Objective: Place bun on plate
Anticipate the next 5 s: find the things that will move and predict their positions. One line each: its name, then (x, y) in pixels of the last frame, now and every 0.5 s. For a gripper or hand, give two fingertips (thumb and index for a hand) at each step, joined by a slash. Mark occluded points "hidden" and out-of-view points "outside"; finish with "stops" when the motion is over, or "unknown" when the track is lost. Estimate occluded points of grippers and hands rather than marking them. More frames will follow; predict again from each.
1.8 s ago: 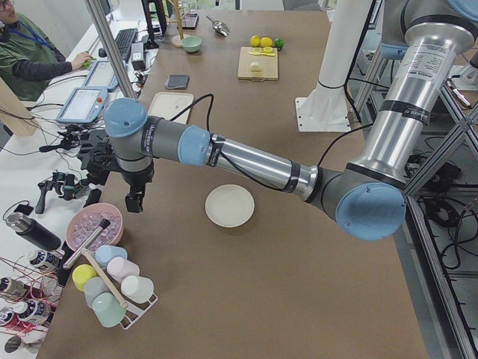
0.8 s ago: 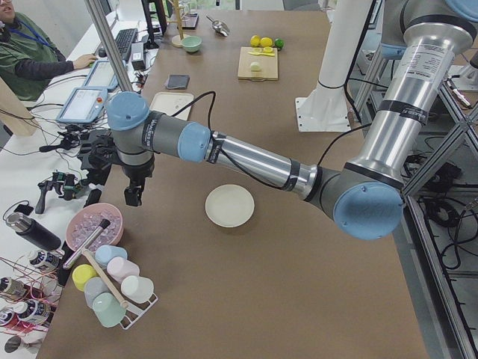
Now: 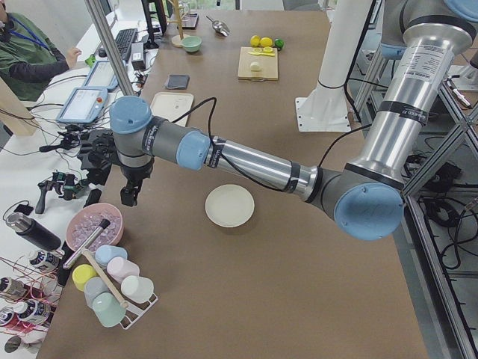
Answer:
round cream plate: (229, 206) (229, 206) (229, 206) (229, 206) (229, 206) (229, 206) (229, 205) (228, 204) (228, 204) (222, 194) (213, 179)
robot's left gripper: (134, 203)/(146, 179) (136, 209)/(149, 184) (141, 204)/(154, 181) (165, 211)/(176, 189) (183, 216)/(194, 196) (193, 219)/(204, 199) (203, 225)/(213, 206) (207, 229)/(218, 211) (211, 224)/(216, 217) (210, 221)/(211, 220) (199, 213)/(200, 212)

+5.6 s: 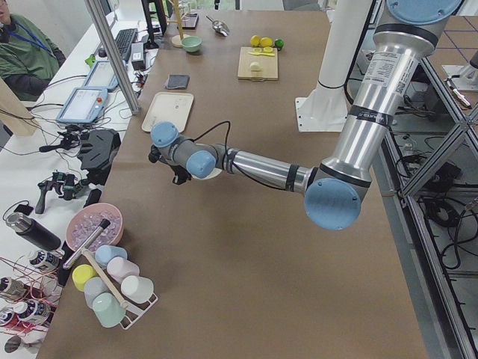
round cream plate: (203, 162) (215, 135) (227, 109) (232, 109) (237, 109) (242, 108) stops
robot's left gripper: (189, 179)/(190, 178) (199, 139)/(200, 138) (222, 124)/(222, 123) (238, 118)/(238, 118) (235, 117)/(237, 111) (204, 115)/(210, 100) (168, 137)/(177, 121) (159, 151)/(169, 134) (162, 153)/(171, 135) (165, 153)/(175, 135) (166, 154)/(176, 136)
robot's right gripper: (215, 9)/(215, 5) (216, 11)/(215, 7) (216, 12)/(216, 7) (216, 14)/(216, 9) (216, 15)/(215, 10) (215, 23)/(213, 18) (223, 41)/(221, 37) (239, 56)/(237, 51) (252, 61)/(249, 55) (255, 64)/(251, 57) (254, 67)/(250, 60)

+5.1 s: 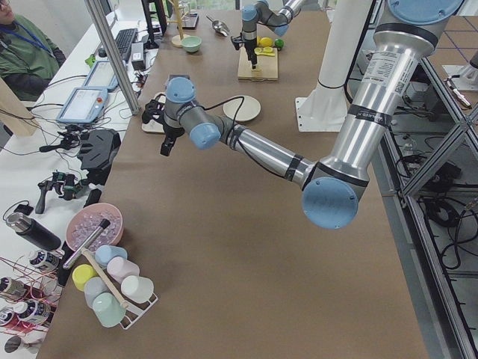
small pale bun: (255, 67) (255, 67) (255, 68) (253, 69) (249, 69) (246, 76) (244, 84) (243, 92) (242, 101) (240, 105) (239, 108)
robot's right gripper: (253, 68)/(249, 61) (254, 70)/(250, 62) (255, 71)/(251, 63) (255, 71)/(252, 66) (248, 69)/(247, 68) (241, 73)/(241, 72) (242, 84)/(241, 83) (241, 94)/(240, 93) (240, 103)/(238, 101) (241, 103)/(235, 97) (230, 93)/(225, 87)

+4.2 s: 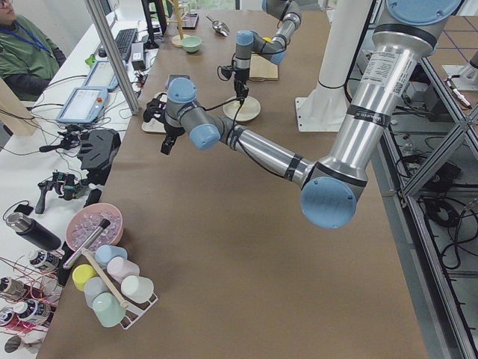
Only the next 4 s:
human hand: outside outside outside outside outside (76, 53)/(82, 55) (74, 50)/(80, 53) (72, 46)/(77, 50) (71, 45)/(76, 49)
robot's left gripper: (167, 153)/(177, 135) (167, 156)/(176, 139) (164, 158)/(174, 140) (155, 165)/(163, 146) (142, 177)/(148, 155) (136, 200)/(138, 175) (132, 224)/(136, 197) (133, 230)/(135, 203) (138, 226)/(139, 199)
robot's right gripper: (240, 104)/(238, 101) (239, 101)/(233, 95) (224, 86)/(219, 80) (207, 60)/(204, 55) (204, 40)/(200, 34) (207, 24)/(203, 18) (210, 14)/(207, 7) (214, 10)/(212, 4) (214, 10)/(213, 4)

